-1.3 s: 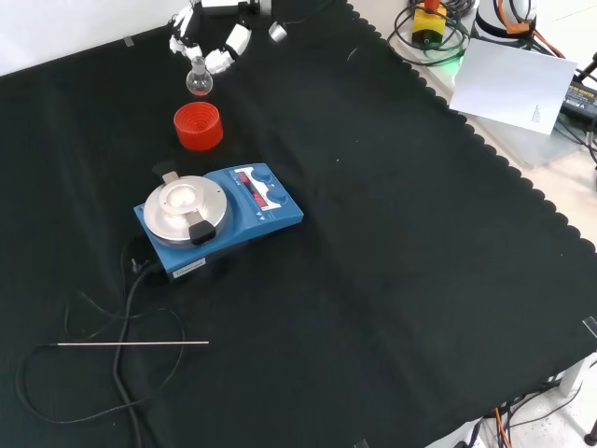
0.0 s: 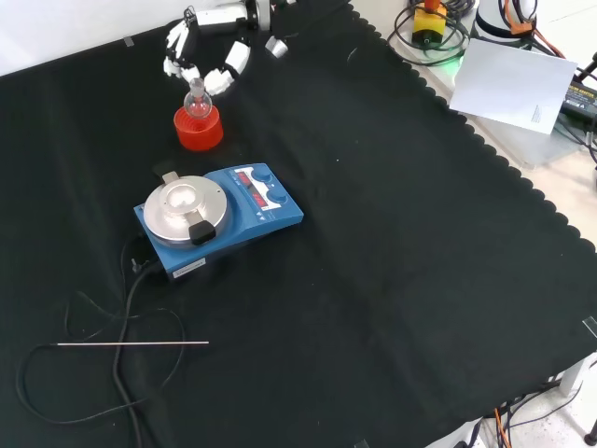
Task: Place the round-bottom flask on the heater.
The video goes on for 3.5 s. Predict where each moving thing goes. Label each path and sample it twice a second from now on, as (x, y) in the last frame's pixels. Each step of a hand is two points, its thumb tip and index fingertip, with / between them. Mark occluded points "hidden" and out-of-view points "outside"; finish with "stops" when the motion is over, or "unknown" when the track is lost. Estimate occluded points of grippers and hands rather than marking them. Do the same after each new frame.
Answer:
clear glass round-bottom flask: (198, 101) (195, 119) (189, 137) (188, 156) (188, 169) (188, 181) (185, 190) (182, 194)
white five-fingered robot hand: (207, 86)/(194, 77) (204, 103)/(191, 97) (199, 120)/(184, 113) (198, 139)/(184, 133) (198, 152)/(183, 147) (197, 163)/(182, 158) (195, 166)/(184, 163) (192, 166)/(184, 164)

